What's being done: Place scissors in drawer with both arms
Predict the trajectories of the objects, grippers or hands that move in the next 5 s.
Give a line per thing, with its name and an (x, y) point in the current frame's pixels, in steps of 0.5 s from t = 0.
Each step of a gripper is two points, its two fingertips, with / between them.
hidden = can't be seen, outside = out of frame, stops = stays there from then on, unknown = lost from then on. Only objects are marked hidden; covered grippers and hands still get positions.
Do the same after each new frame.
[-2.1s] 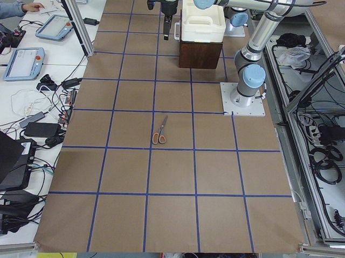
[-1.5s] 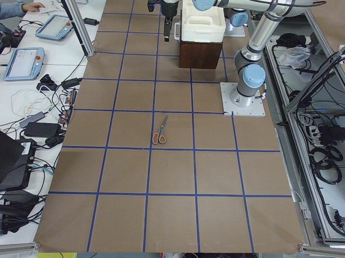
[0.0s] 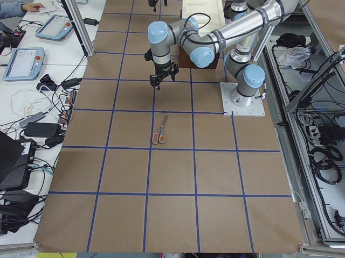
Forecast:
robot's left gripper: (160, 89)/(173, 80) (152, 103)/(168, 101) (148, 115)/(164, 115) (154, 127)/(169, 128) (155, 128)/(170, 130) (155, 128)/(169, 130) (154, 130)/(169, 131) (155, 130)/(168, 132) (157, 131)/(164, 132) stops
robot's right gripper: (155, 12)/(166, 6) (155, 23)/(167, 18) (156, 29)/(168, 25) (160, 33)/(171, 29) (163, 34)/(175, 29) (164, 35)/(175, 30) (165, 36)/(176, 30) (166, 36)/(177, 31) stops

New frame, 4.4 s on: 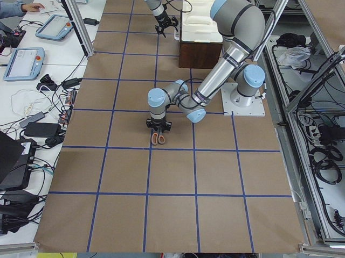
orange-handled scissors: (159, 133) (158, 133) (158, 134) (158, 134) (158, 134) (158, 134) (154, 126) (149, 118) (146, 102) (144, 63) (149, 53)
wooden drawer with white handle: (193, 34) (193, 34) (192, 34) (190, 34) (187, 34) (184, 34) (181, 34) (178, 34) (175, 34) (172, 34) (170, 34)
robot's left gripper: (157, 131)/(163, 132) (156, 131)/(162, 132) (153, 128)/(163, 131) (151, 128)/(164, 131) (152, 129)/(162, 132) (154, 130)/(162, 132) (155, 130)/(160, 132) (150, 125)/(155, 126) (141, 94)/(146, 95) (141, 62)/(146, 62) (147, 42)/(153, 42)
robot's right gripper: (166, 38)/(177, 32) (167, 38)/(177, 33) (166, 39)/(177, 33) (162, 38)/(173, 33) (159, 38)/(171, 33) (156, 38)/(168, 34) (153, 38)/(164, 34) (149, 37)/(161, 33) (146, 36)/(157, 32) (144, 37)/(156, 32) (142, 37)/(153, 33)

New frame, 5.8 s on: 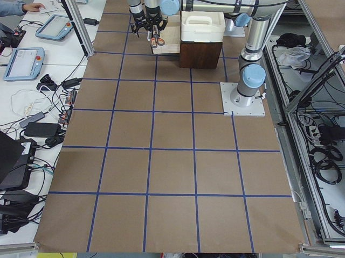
orange-handled scissors: (156, 37) (157, 36) (158, 34) (161, 31) (163, 29) (168, 29) (171, 30) (171, 31) (171, 34) (171, 38) (171, 38)
robot's left gripper: (154, 37)/(159, 37) (154, 37)/(159, 37) (156, 34)/(161, 33) (160, 29)/(164, 29) (160, 28)/(165, 28) (167, 29)/(171, 29) (169, 31)/(173, 30) (169, 31)/(173, 30) (169, 31)/(174, 30) (167, 30)/(176, 29) (165, 27)/(177, 25)
robot's right gripper: (140, 38)/(151, 33) (139, 35)/(151, 31) (139, 29)/(151, 24) (139, 5)/outside outside outside outside stops

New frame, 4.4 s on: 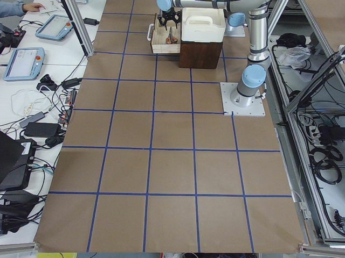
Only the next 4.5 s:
robot's left gripper: (168, 31)/(175, 29) (165, 28)/(178, 26) (150, 22)/(164, 20) (139, 22)/(153, 18) (146, 35)/(152, 27) (154, 35)/(156, 23) (159, 37)/(159, 25) stops

